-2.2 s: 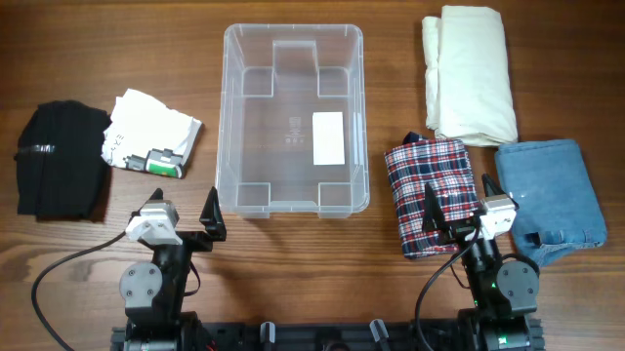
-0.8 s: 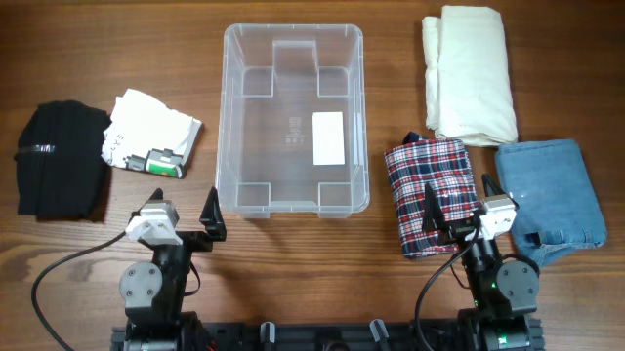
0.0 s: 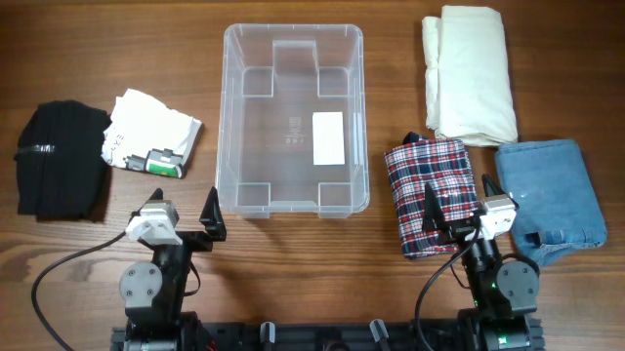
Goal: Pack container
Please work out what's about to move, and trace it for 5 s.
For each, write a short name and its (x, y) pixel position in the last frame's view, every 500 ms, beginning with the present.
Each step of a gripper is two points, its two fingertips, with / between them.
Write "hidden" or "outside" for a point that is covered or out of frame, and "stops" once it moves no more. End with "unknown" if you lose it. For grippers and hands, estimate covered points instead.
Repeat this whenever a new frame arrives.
robot's right gripper: (426, 187)/(478, 176) (426, 187)/(478, 176) (426, 187)/(478, 176) (426, 187)/(478, 176) (426, 187)/(478, 176) (426, 187)/(478, 176) (426, 187)/(478, 176) (426, 187)/(478, 176) (426, 187)/(478, 176) (427, 186)/(480, 175) (446, 180)/(502, 169)

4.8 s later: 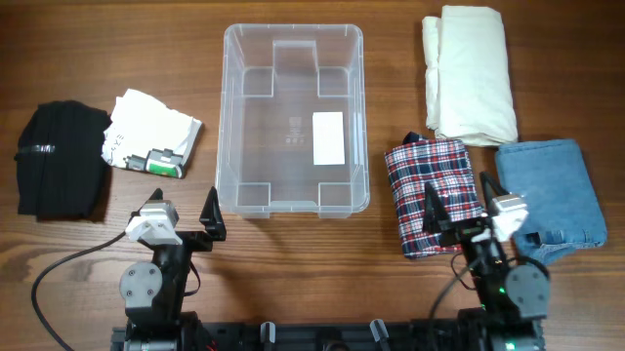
robot's right gripper: (428, 186)/(479, 174) (457, 139)/(517, 140) (466, 98)/(524, 106) (529, 107)/(589, 119) (519, 98)/(574, 107) (513, 98)/(557, 109) (507, 89)/(547, 100) (494, 103)/(529, 114) (490, 101)/(523, 107) (484, 102)/(515, 106) (476, 94)/(508, 96)

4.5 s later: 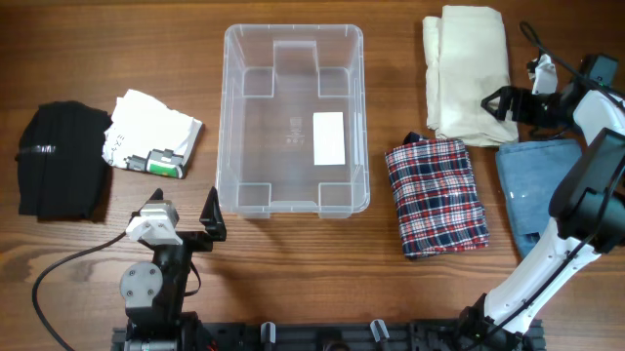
folded cream cloth: (470, 76) (470, 76) (470, 75) (472, 66) (475, 56) (478, 45) (342, 74) (297, 95) (292, 95) (292, 109) (294, 121)
robot's right gripper: (484, 102)/(515, 106) (476, 94)/(508, 96) (481, 95)/(496, 95) (488, 93)/(491, 93) (516, 62)/(520, 62) (483, 21)/(488, 21) (335, 65)/(339, 63) (291, 88)/(296, 86) (286, 85)/(290, 84) (282, 102)/(286, 101) (286, 116)/(290, 115)

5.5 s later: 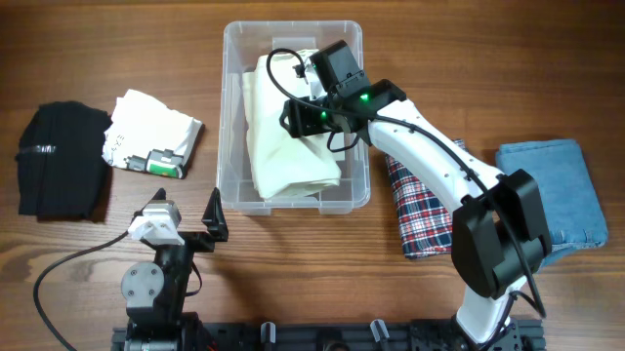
robot's right gripper: (283, 121)/(311, 115) (302, 108)/(330, 95) (331, 106)/(356, 99) (430, 118)/(473, 122) (437, 142)/(491, 151) (433, 164)/(486, 175) (422, 200)/(470, 216) (418, 213)/(456, 247) (424, 212)/(452, 252) (466, 175)/(497, 219) (586, 186)/(604, 239)

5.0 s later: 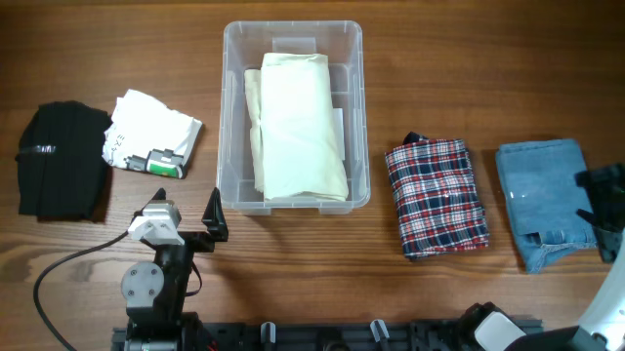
folded blue jeans: (550, 200) (550, 200) (550, 200) (549, 199) (549, 197) (547, 195) (545, 193) (538, 192) (532, 176) (535, 106) (389, 49)
robot's right gripper: (586, 186)/(604, 239) (583, 198)/(602, 247) (573, 212)/(590, 259) (566, 212)/(583, 256) (563, 209)/(573, 251) (560, 205)/(571, 245) (559, 208)/(565, 229) (558, 214)/(559, 216) (564, 194)/(566, 198) (570, 100)/(574, 103) (408, 29)/(414, 29)

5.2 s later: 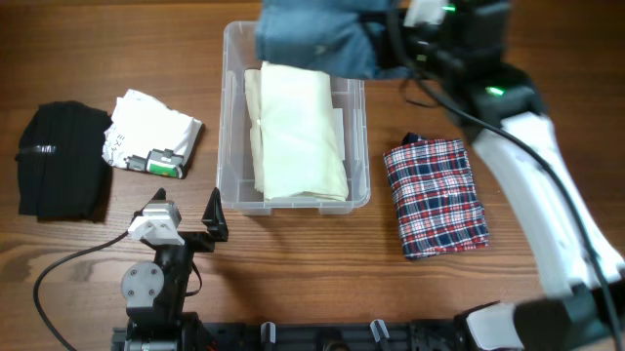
folded blue jeans: (330, 26) (299, 42) (291, 57) (291, 65) (291, 73) (292, 80) stops
robot's right gripper: (355, 20)/(362, 19) (320, 38)/(326, 37) (310, 52)/(316, 52) (309, 64)/(315, 64) (306, 63)/(338, 59) (328, 21)/(338, 18) (304, 41)/(304, 41) (306, 80)/(307, 80) (304, 59)/(305, 59) (317, 34)/(317, 33) (323, 56)/(323, 56)

